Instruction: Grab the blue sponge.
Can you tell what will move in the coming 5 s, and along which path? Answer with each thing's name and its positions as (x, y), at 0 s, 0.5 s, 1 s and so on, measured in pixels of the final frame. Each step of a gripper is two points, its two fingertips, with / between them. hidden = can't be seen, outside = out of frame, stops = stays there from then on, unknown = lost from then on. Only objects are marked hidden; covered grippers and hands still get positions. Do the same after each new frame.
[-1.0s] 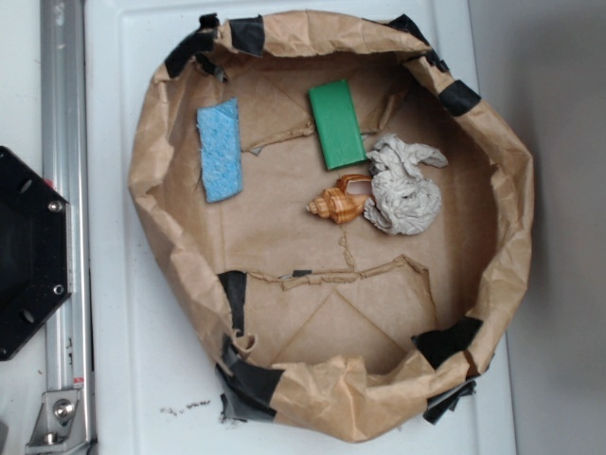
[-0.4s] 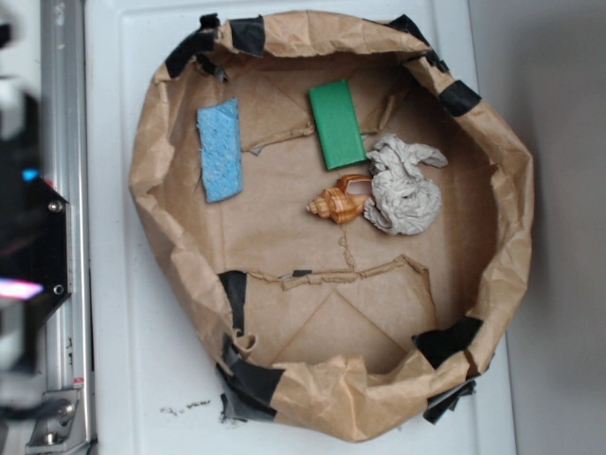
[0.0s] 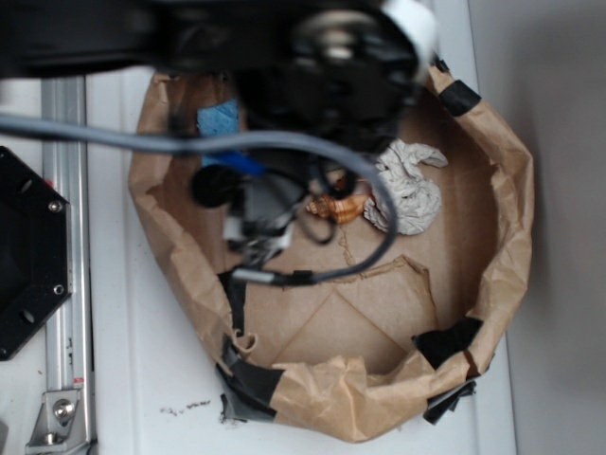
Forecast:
blue sponge: (220, 150) hidden hidden hidden hidden hidden hidden hidden hidden (230, 144) (232, 144)
robot's right gripper: (277, 88)/(268, 198) (282, 123)/(245, 200) (258, 142)/(204, 207) (258, 116)/(211, 185) (270, 80)/(242, 148) (269, 89)/(249, 142) (278, 87)/(263, 135) (319, 108)/(312, 137) (289, 96)/(259, 163) (260, 81)/(213, 153) (268, 89)/(226, 158)

